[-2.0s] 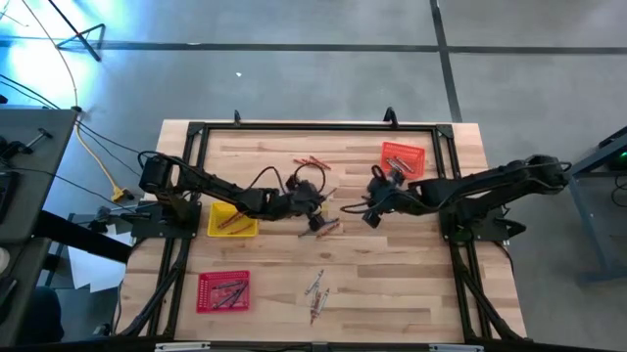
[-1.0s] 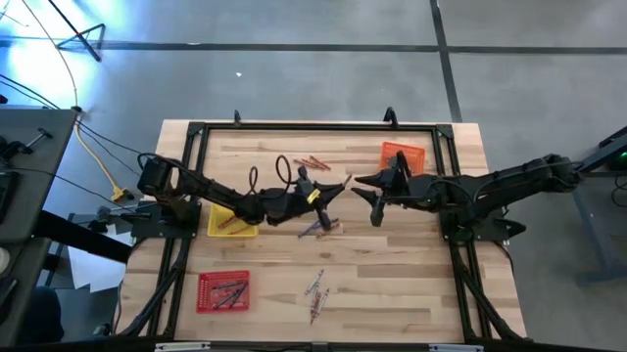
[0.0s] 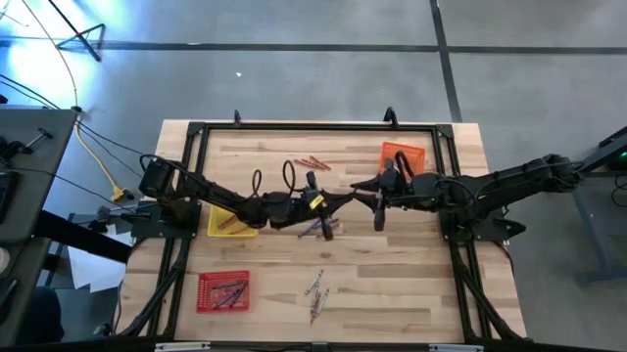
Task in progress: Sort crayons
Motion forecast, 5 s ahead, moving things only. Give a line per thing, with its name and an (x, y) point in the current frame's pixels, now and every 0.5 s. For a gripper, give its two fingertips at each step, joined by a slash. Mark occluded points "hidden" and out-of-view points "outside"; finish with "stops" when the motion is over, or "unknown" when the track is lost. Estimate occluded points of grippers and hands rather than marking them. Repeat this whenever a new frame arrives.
purple crayon: (354, 194) (363, 171) (372, 149) (383, 149) hidden hidden (397, 160) stops
robot's left gripper: (352, 198)/(352, 198) (353, 199)/(353, 200) (351, 194)/(354, 205) (351, 201)/(354, 212) (350, 199)/(353, 210) (337, 203)/(341, 213) (319, 225)/(322, 233) (304, 223)/(308, 231) (303, 222)/(306, 231) (303, 231)/(303, 233) (303, 228)/(303, 228)
robot's right gripper: (349, 192)/(351, 186) (350, 189)/(350, 189) (384, 152)/(384, 152) (398, 149)/(398, 149) (398, 157)/(402, 154) (381, 169)/(385, 164) (379, 204)/(380, 198) (376, 218)/(378, 210) stops

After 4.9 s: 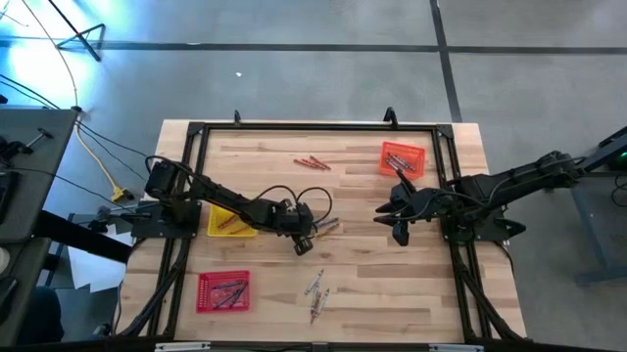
blue crayon: (309, 230) (300, 225) hidden hidden hidden (228, 292) hidden hidden hidden (223, 289) (223, 289)
robot's left gripper: (305, 230)/(305, 230) (309, 218)/(309, 218) (308, 236)/(308, 236) (254, 274)/(254, 274) (217, 290)/(217, 290) (217, 294)/(217, 294) (216, 296)/(217, 297) (215, 296)/(219, 299) (236, 293)/(239, 297) (292, 228)/(295, 233) (321, 217)/(322, 222)
robot's right gripper: (375, 219)/(376, 212) (372, 214)/(375, 207) (360, 218)/(361, 211) (359, 218)/(361, 211) (358, 209)/(360, 202) stops

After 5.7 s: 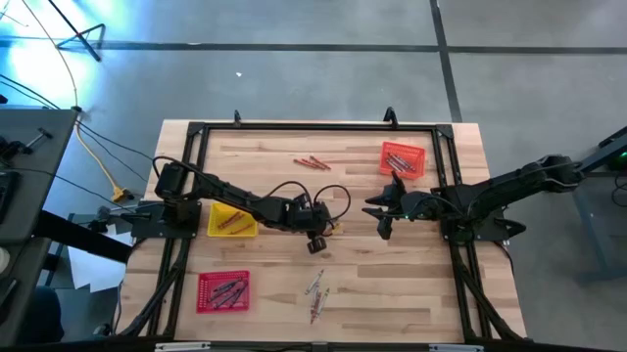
blue crayon: (326, 224) (326, 224) (326, 224) (326, 224) (326, 224) (324, 217) (308, 223) hidden hidden (221, 297) hidden
robot's left gripper: (323, 221)/(324, 225) (322, 221)/(323, 226) (321, 221)/(322, 226) (321, 222)/(323, 226) (320, 225)/(321, 225) (319, 218)/(319, 218) (317, 217)/(317, 217) (264, 261)/(264, 261) (220, 291)/(220, 291) (213, 296)/(213, 296) (214, 297)/(217, 299)

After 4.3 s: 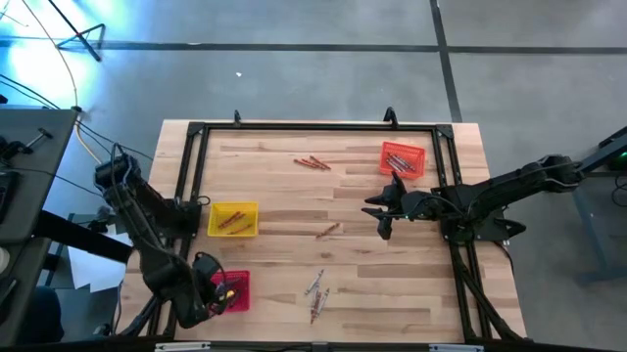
robot's left gripper: (211, 294)/(211, 294) (214, 295)/(215, 296) (215, 294)/(219, 298) (241, 283)/(244, 288) (294, 238)/(297, 243) (323, 228)/(324, 233) (327, 227)/(328, 232) (327, 230)/(328, 235) (327, 221)/(328, 226) (326, 225)/(328, 230) (326, 229)/(327, 232)

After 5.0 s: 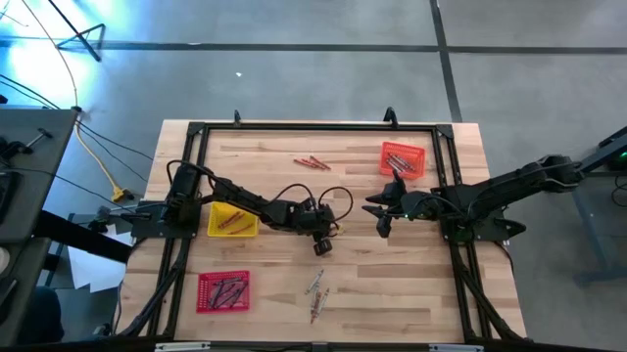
orange crayon: (328, 231) (327, 231) (313, 219) hidden hidden hidden hidden hidden hidden (231, 223) (231, 223)
robot's left gripper: (326, 229)/(327, 232) (326, 232)/(326, 232) (300, 215)/(300, 215) (243, 211)/(243, 211) (227, 219)/(227, 220) (231, 222)/(231, 222) (230, 221)/(232, 223) (236, 220)/(239, 223) (286, 195)/(287, 199) (300, 175)/(301, 179) (299, 173)/(299, 177)

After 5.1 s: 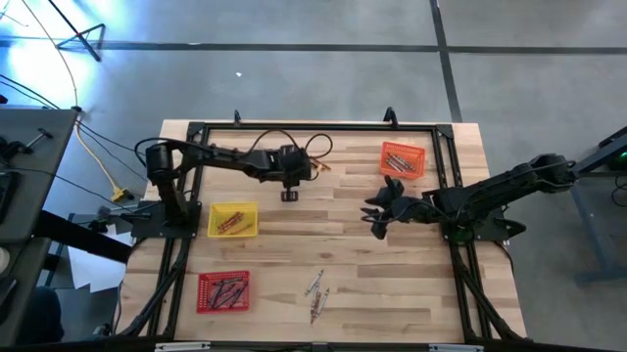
orange crayon: (306, 163) (306, 163) (306, 163) (306, 163) (306, 163) (305, 162) (303, 161) (297, 164) (285, 167) hidden hidden
robot's left gripper: (299, 172)/(299, 176) (303, 163)/(304, 167) (303, 165)/(304, 168) (295, 162)/(296, 165) (295, 157)/(295, 160) (296, 160)/(296, 164) (293, 165)/(294, 165) (290, 158)/(290, 158) (268, 180)/(268, 180) (234, 219)/(235, 219) (224, 223)/(225, 223)

